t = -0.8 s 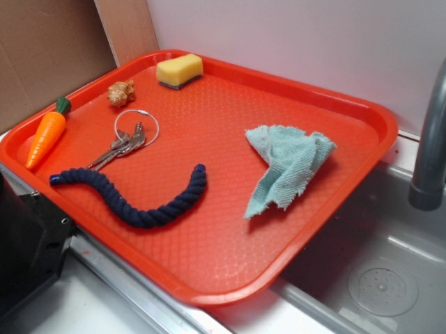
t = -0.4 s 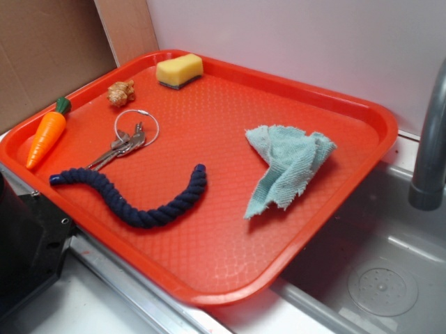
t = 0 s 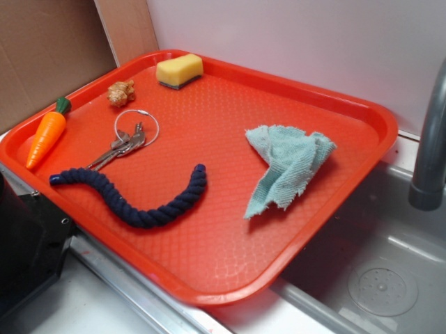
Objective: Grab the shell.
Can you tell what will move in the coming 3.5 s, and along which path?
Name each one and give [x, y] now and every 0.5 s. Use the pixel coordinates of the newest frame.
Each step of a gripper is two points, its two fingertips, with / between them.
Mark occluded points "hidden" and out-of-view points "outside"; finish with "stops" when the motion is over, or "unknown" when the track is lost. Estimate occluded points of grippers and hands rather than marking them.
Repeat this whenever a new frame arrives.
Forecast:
tan spiral seashell: [121, 93] [121, 93] [121, 93] [121, 93] [121, 93] [130, 89] [130, 88] [136, 72]
robot's right gripper: outside [48, 22]/[103, 14] [89, 56]/[141, 48] [94, 75]/[143, 68] [98, 97]/[143, 91] [118, 99]/[150, 94] [119, 100]/[148, 97] [126, 82]/[159, 82]

